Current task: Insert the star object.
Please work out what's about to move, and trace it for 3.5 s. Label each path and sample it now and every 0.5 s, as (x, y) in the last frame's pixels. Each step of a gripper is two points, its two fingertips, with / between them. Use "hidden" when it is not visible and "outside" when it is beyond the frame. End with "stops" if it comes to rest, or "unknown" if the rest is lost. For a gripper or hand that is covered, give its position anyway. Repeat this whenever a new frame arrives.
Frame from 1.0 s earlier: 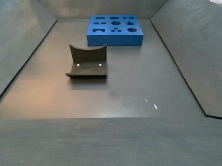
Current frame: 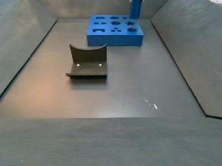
blue star-shaped peg: (136, 6) (135, 11) (132, 12) (131, 11) (130, 11) (130, 12) (131, 17) (131, 21)
robot gripper: (131, 3)/(142, 2) (130, 8)/(141, 8) (127, 9)/(138, 9) (126, 9)/(137, 8) (126, 9)/(136, 8) (126, 10)/(136, 9) (127, 15)/(137, 14) (127, 20)/(137, 18)

